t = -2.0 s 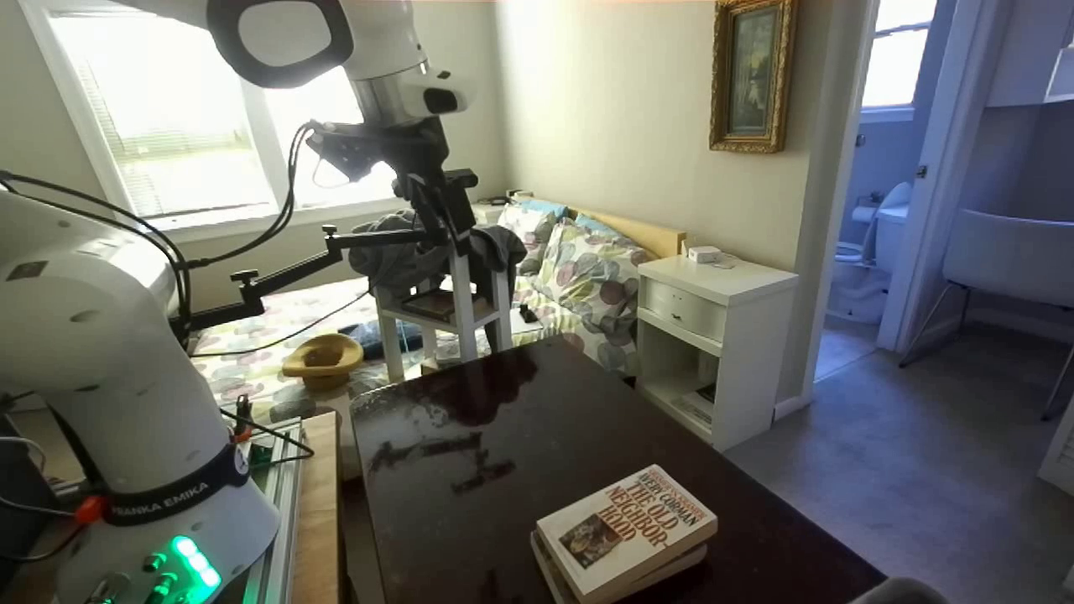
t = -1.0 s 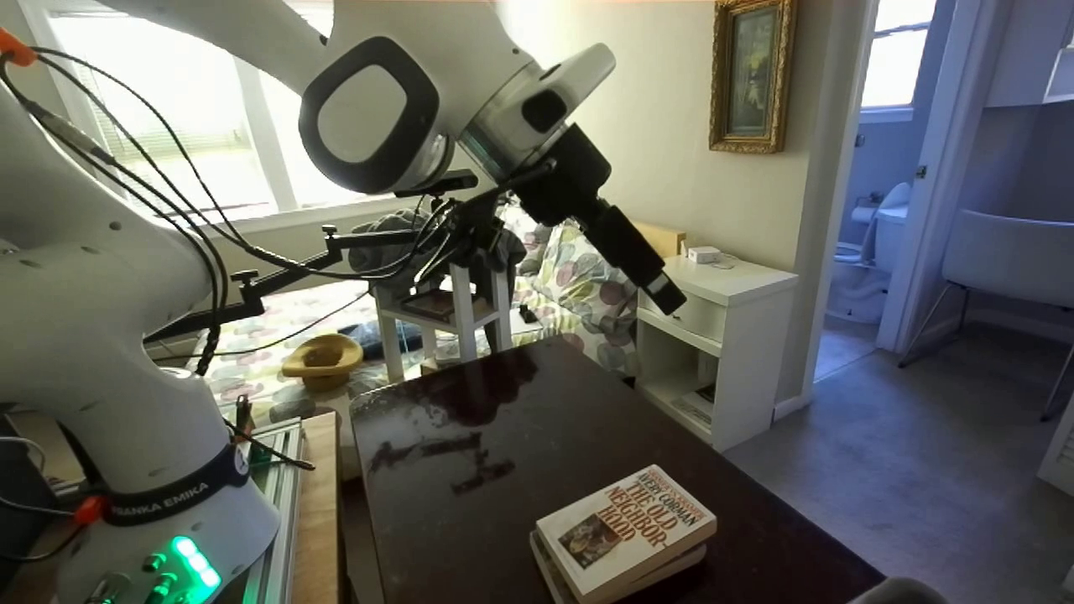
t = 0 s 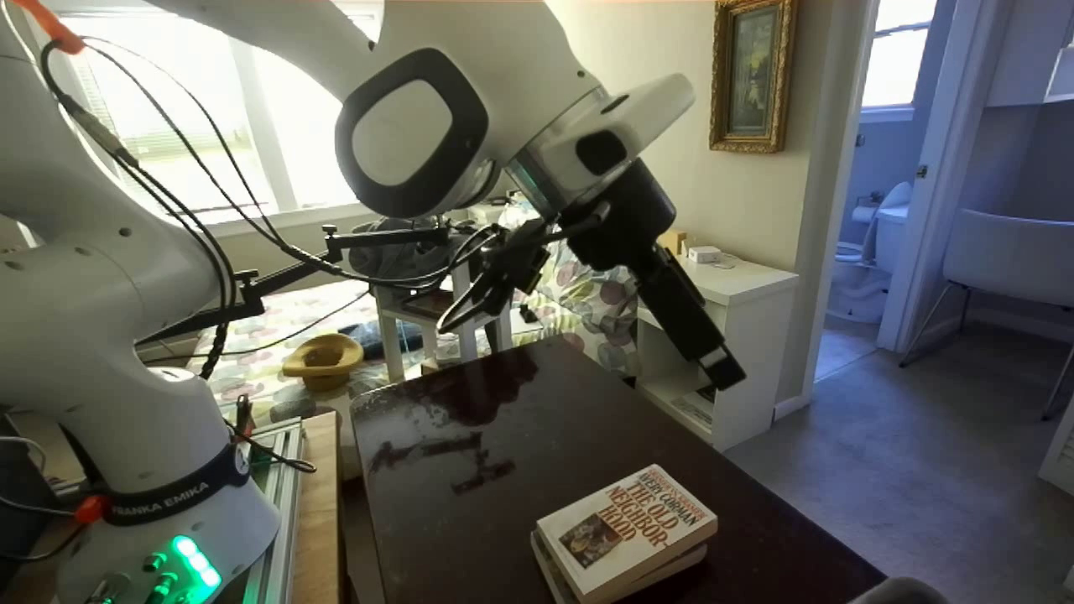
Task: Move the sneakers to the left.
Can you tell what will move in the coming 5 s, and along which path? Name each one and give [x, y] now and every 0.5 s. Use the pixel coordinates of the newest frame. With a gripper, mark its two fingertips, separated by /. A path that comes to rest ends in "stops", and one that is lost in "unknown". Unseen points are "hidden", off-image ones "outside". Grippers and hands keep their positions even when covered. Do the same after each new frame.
gray running sneaker: [893, 596] [893, 596] [893, 596] [893, 596] [893, 596] [893, 596] [893, 596] [893, 596] [890, 596] [874, 593] [839, 582]
gripper: [732, 379]/[705, 332] [768, 443]/[727, 389] [815, 500]/[754, 438] [864, 565]/[787, 489] [872, 582]/[794, 505] [872, 591]/[793, 515] outside/[798, 529] outside/[807, 556] outside/[838, 587] [845, 585]/[838, 578] [854, 540]/[847, 534]

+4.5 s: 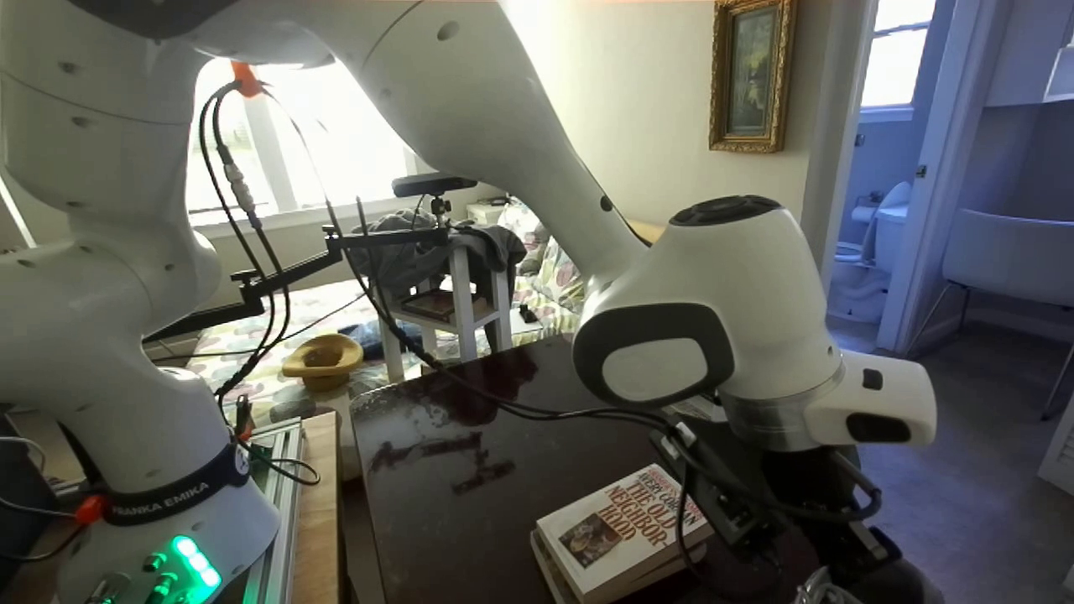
gray running sneaker: [873, 592] [837, 581] [767, 549] [693, 512] [622, 468] [583, 444] [566, 434] [565, 441] [572, 454] stops
gripper: [845, 584]/[839, 577] [854, 536]/[847, 530] [818, 486]/[812, 482] [740, 435]/[736, 431] [670, 394]/[667, 391] [626, 382]/[623, 380] [609, 376]/[607, 374] [607, 383]/[604, 381] [607, 399]/[601, 393] [612, 399]/[596, 380] [638, 377]/[618, 355]

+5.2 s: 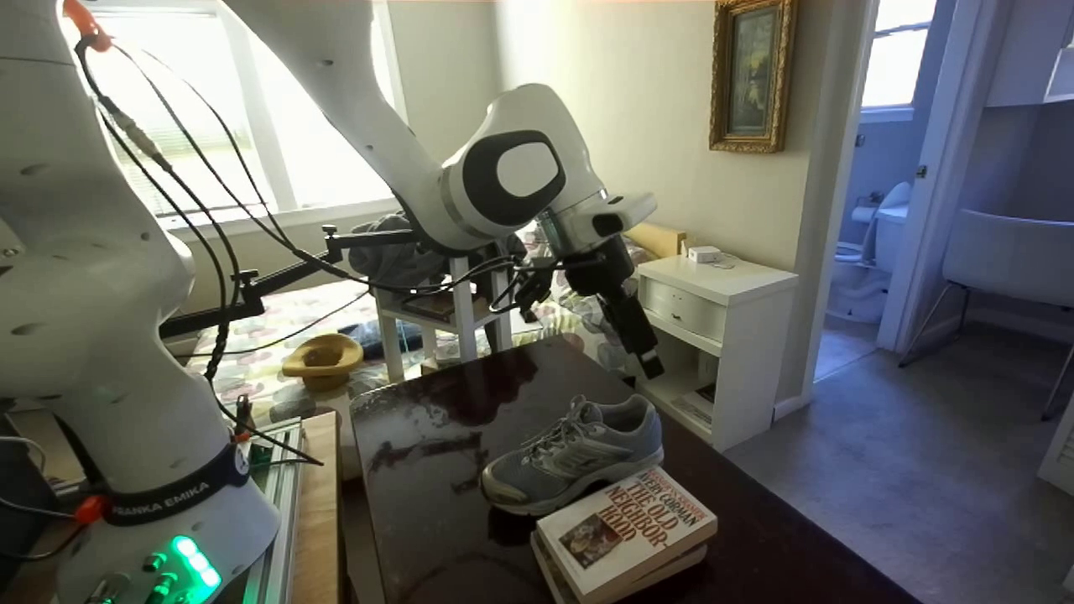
gripper: [655, 374]/[635, 351] [699, 384]/[675, 356] [745, 400]/[708, 369] [781, 423]/[733, 387] [809, 441]/[753, 397] [841, 466]/[774, 414] [896, 555]/[812, 479] [902, 556]/[814, 482] [935, 567]/[827, 494] outside/[869, 555] outside/[897, 591]

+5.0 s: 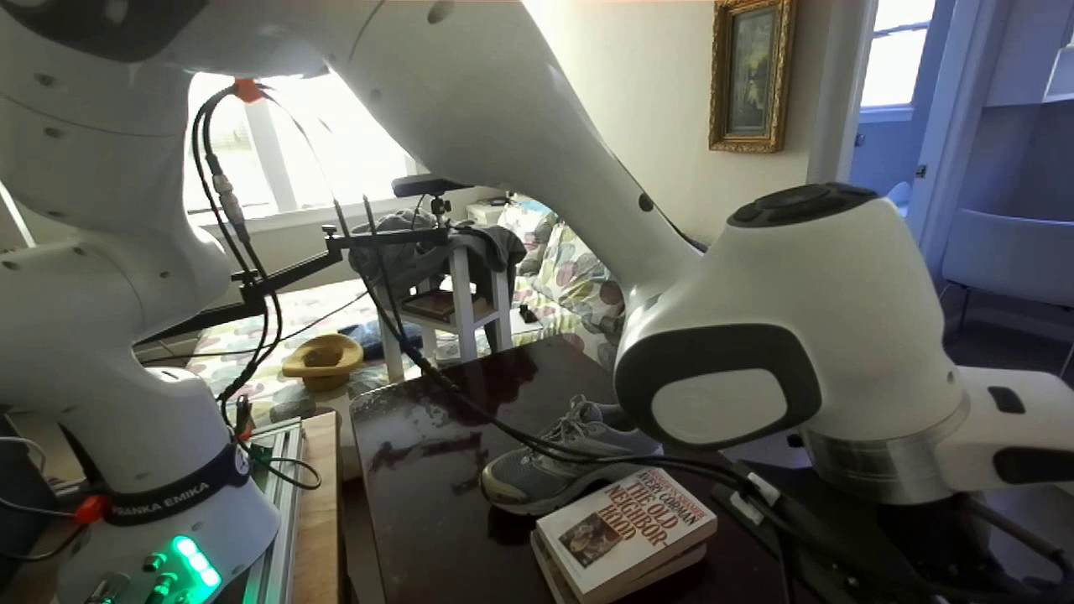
gray running sneaker: hidden hidden hidden hidden hidden [835, 599] [752, 590] [702, 585] [699, 586] [708, 588] [717, 590]
gripper: outside/[897, 591] outside outside outside outside [845, 602]/[837, 595] [772, 561]/[766, 554] [725, 545]/[720, 538] [730, 548]/[725, 541] [746, 549]/[730, 527] [757, 550]/[718, 499]

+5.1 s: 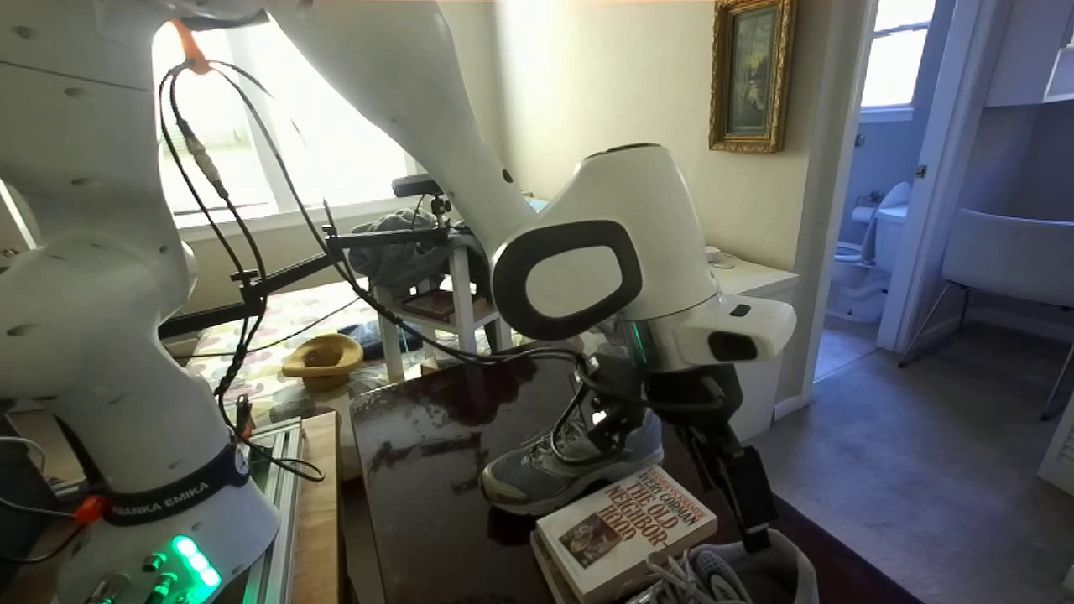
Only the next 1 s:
gripper: [758, 547]/[716, 493] [731, 516]/[692, 460] [664, 464]/[630, 410]

